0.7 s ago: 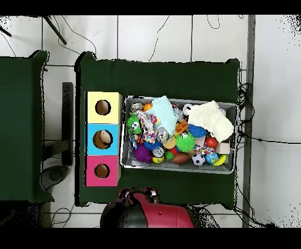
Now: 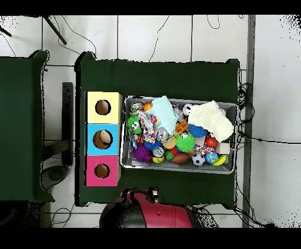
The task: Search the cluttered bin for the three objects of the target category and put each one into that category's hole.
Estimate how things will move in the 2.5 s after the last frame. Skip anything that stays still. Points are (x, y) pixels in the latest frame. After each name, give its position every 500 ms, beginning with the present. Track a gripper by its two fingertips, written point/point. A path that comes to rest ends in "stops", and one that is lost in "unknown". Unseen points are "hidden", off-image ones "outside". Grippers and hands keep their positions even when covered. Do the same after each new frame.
robot gripper: (154, 190)/(148, 189) (157, 188)/(151, 187) (159, 187)/(153, 186) (156, 186)/(149, 185) (147, 185)/(140, 184) (135, 183)/(128, 183)

